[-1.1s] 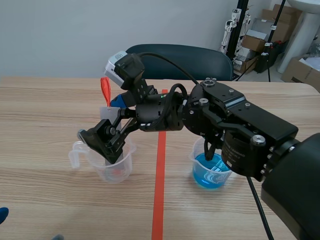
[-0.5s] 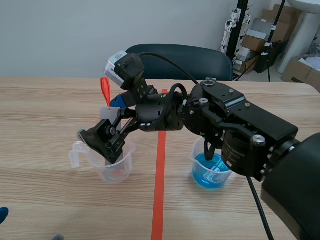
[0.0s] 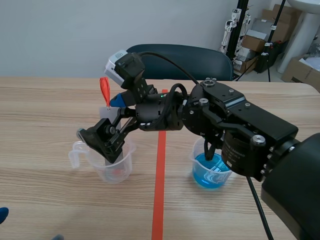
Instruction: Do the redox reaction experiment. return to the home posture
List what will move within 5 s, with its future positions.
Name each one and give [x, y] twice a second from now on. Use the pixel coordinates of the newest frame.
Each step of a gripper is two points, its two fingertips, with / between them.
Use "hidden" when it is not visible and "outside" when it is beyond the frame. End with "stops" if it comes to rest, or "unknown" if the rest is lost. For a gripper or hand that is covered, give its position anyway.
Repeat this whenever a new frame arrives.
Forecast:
robot's left gripper: [5, 215]/[53, 239] outside outside outside outside outside/[18, 88] [57, 82]/[83, 132] [58, 84]/[83, 135] [56, 99]/[81, 140] [50, 84]/[81, 128] [55, 88]/[85, 136]
robot's right gripper: [83, 131]/[113, 104] [83, 130]/[113, 103] [91, 119]/[122, 95] [102, 93]/[135, 67] [122, 81]/[161, 53] [148, 103]/[189, 72] [175, 120]/[222, 80] [181, 140]/[237, 85] [210, 156]/[267, 97] [214, 127]/[276, 75] [245, 112]/[307, 58]

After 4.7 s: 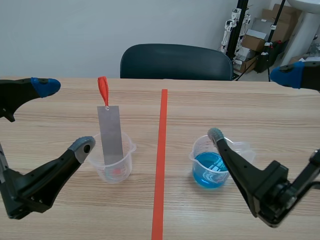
robot's left gripper: [55, 88]/[85, 136] [55, 88]/[85, 136] [53, 87]/[85, 134] [49, 83]/[84, 129] stops
robot's right gripper: [221, 131]/[280, 77] [252, 114]/[311, 58] [254, 122]/[309, 65] [251, 132]/[300, 73] [252, 132]/[300, 74] stops

